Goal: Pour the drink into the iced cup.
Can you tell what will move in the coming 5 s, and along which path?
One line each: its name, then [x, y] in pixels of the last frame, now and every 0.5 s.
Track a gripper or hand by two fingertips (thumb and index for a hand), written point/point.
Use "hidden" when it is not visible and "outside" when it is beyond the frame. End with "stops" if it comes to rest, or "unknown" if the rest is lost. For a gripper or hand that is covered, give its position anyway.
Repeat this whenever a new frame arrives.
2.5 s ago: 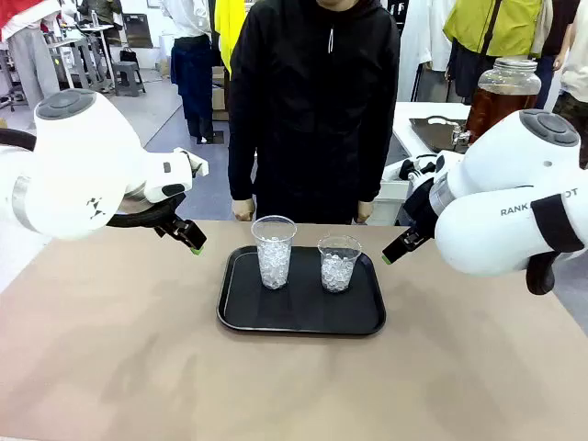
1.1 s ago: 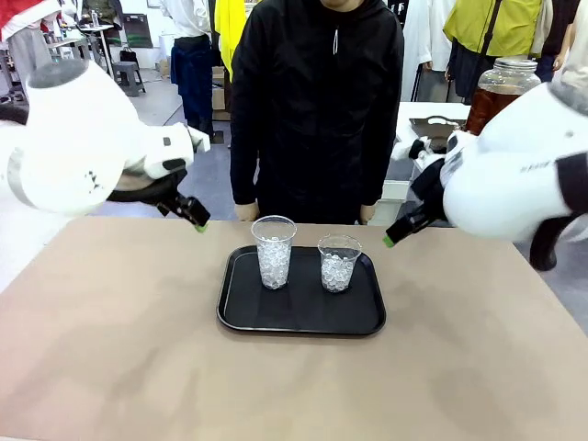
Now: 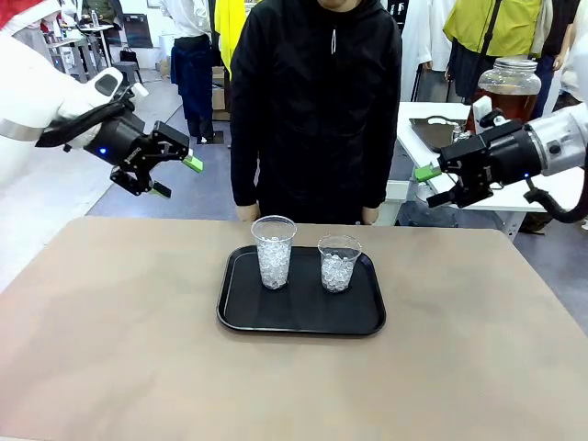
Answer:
hand on the left: [255, 220]/[250, 223] [256, 220]/[250, 223] [256, 220]/[250, 223] [257, 219]/[250, 223] [257, 218]/[251, 222] [257, 218]/[251, 221] [256, 218]/[251, 220] [257, 219]/[253, 220] [254, 215]/[250, 219] [249, 214]/[244, 219] [238, 217]/[233, 221]
hand on the right: [363, 221]/[367, 223] [361, 221]/[366, 223] [360, 221]/[365, 223] [361, 221]/[365, 223] [365, 220]/[369, 223] [373, 216]/[377, 221] [372, 203]/[371, 210] [328, 157]/[313, 160] [310, 178]/[293, 194] [300, 191]/[281, 214] [300, 193]/[280, 216]
robot's left gripper: [199, 169]/[171, 194] [197, 174]/[169, 198] [186, 177]/[164, 207] [176, 177]/[168, 215] [187, 179]/[181, 216] [186, 174]/[182, 210] [187, 175]/[183, 210] [187, 175]/[183, 210] [187, 175]/[183, 210] [187, 175]/[183, 210] [186, 172]/[185, 201]
robot's right gripper: [428, 205]/[418, 177] [429, 212]/[417, 186] [431, 219]/[425, 185] [432, 223]/[435, 184] [423, 223]/[426, 184] stops

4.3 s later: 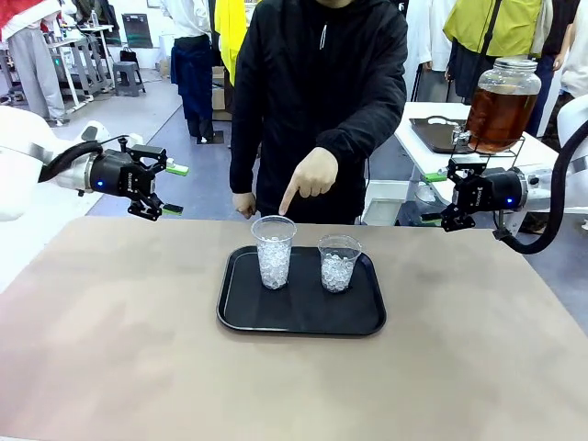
hand on the left: [253, 213]/[248, 218] [242, 216]/[237, 220] [233, 219]/[227, 222] [225, 221]/[219, 226] [215, 220]/[208, 225] [214, 219]/[207, 223] [217, 219]/[210, 224] [221, 220]/[214, 225] stops
hand on the right: [300, 190]/[281, 214] [300, 192]/[281, 215] [300, 194]/[280, 216] [299, 192]/[279, 217] [299, 191]/[281, 215] [300, 189]/[282, 213] [300, 189]/[282, 212] [300, 189]/[282, 212] [300, 190]/[281, 213] [300, 192]/[281, 214] [310, 190]/[300, 206]
robot's left gripper: [187, 175]/[183, 210] [187, 175]/[183, 209] [188, 172]/[189, 188] [188, 177]/[191, 190] [193, 193]/[196, 191] [201, 223]/[206, 207] [201, 228]/[207, 211] [208, 236]/[214, 215] [227, 250]/[230, 227] [240, 258]/[242, 235] [249, 261]/[251, 239]

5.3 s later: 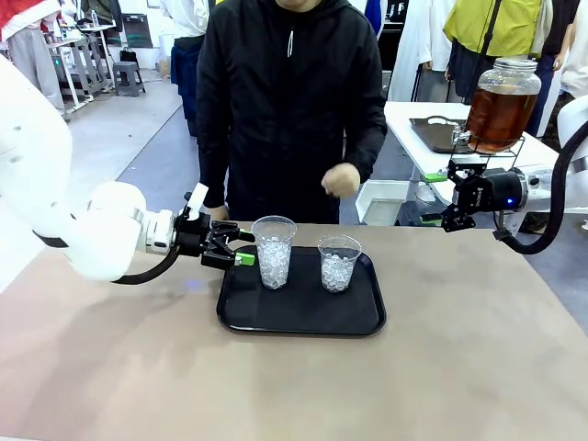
tall clear plastic cup with ice: [274, 253] [274, 253] [274, 253] [274, 252] [275, 252] [278, 249] [278, 229] [279, 182] [281, 168] stops
hand on the left: [227, 220]/[220, 225] [233, 220]/[227, 225] [242, 220]/[235, 224] [243, 219]/[237, 223] [245, 219]/[240, 222] [248, 212]/[242, 211] [249, 207]/[244, 204] [250, 215]/[244, 215] [249, 220]/[243, 222] stops
hand on the right: [323, 185]/[328, 193] [351, 221]/[356, 223] [354, 221]/[358, 224] [353, 222]/[358, 225] [353, 222]/[357, 225] [353, 221]/[358, 224] [354, 221]/[359, 224] [354, 221]/[358, 224] [355, 221]/[359, 224] [356, 221]/[361, 224] [329, 166]/[344, 176]
robot's left gripper: [254, 261]/[257, 239] [259, 261]/[262, 239] [266, 265]/[269, 242] [276, 262]/[278, 240] [281, 263]/[283, 241] [286, 259]/[287, 245] [287, 239]/[288, 226] [289, 183]/[287, 172] [290, 174]/[288, 163] stops

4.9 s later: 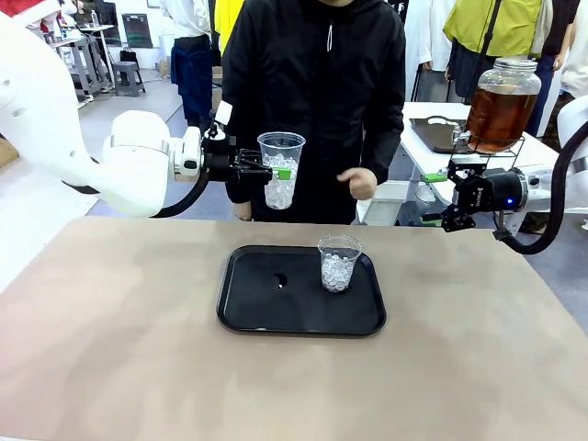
tall clear plastic cup with ice: [280, 170] [280, 170] [280, 170] [280, 170] [280, 170] [278, 169] [284, 165] [286, 164] [309, 167] [332, 170] [387, 170]
hand on the right: [337, 178]/[351, 186] [299, 118]/[317, 132] [273, 141]/[281, 157] [272, 143]/[277, 156] [270, 143]/[274, 155] [269, 141]/[272, 152] [275, 137]/[278, 147] [278, 135]/[280, 144] [301, 142]/[307, 147] [324, 148]/[333, 150] [376, 153]/[396, 153]
robot's left gripper: [290, 175]/[288, 165] [290, 175]/[288, 165] [290, 175]/[288, 165] [290, 175]/[288, 165] [290, 175]/[288, 165] [287, 177]/[285, 163] [267, 191]/[266, 175] [221, 222]/[224, 202] [202, 231]/[206, 210] stops

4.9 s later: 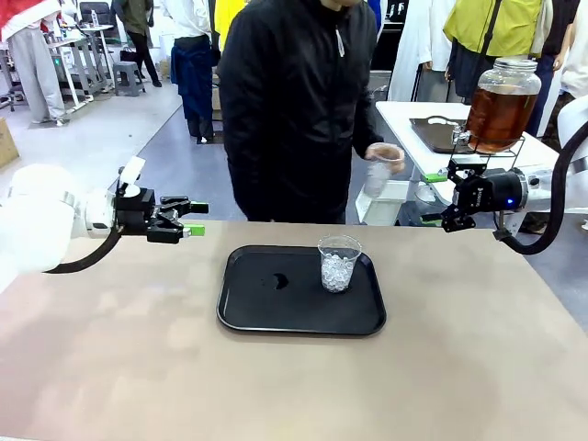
tall clear plastic cup with ice: [380, 171] [413, 165] [434, 159] [440, 156] stops
hand on the left: outside outside [442, 144]/[454, 139] [453, 130]/[458, 125] [460, 125]/[465, 120] [467, 126]/[472, 122] [468, 127]/[473, 123] [469, 127]/[474, 124] [469, 128]/[475, 124] [468, 127]/[474, 124] [460, 133]/[465, 131]
hand on the right: [369, 154]/[390, 153] [401, 149]/[422, 149] [423, 144]/[443, 146] [429, 142]/[447, 143] stops

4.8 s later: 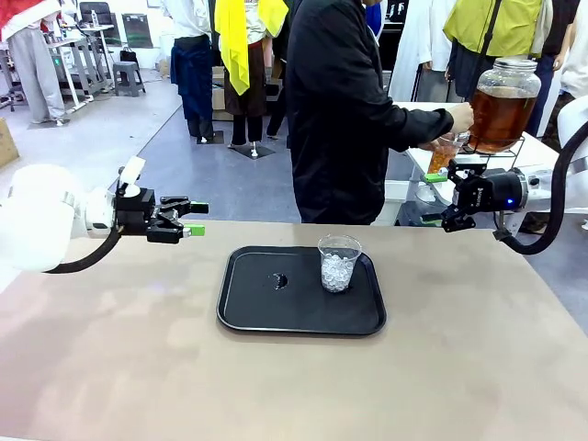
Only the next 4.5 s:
tall clear plastic cup with ice: [444, 155] [435, 154] [426, 153] [417, 152] [424, 110] [445, 108] stops
hand on the left: [466, 127]/[471, 123] [451, 143]/[455, 144] [436, 159]/[438, 165] [422, 175]/[422, 186] [358, 223]/[354, 229] outside outside outside [321, 223]/[314, 229] [311, 223]/[304, 228]
hand on the right: [434, 145]/[451, 142] [428, 144]/[443, 141] [423, 142]/[436, 141] [417, 141]/[428, 140] [429, 101]/[437, 96] [449, 100]/[454, 96] [444, 101]/[446, 97] [439, 102]/[439, 97] [405, 138]/[408, 135] [377, 184]/[382, 182]

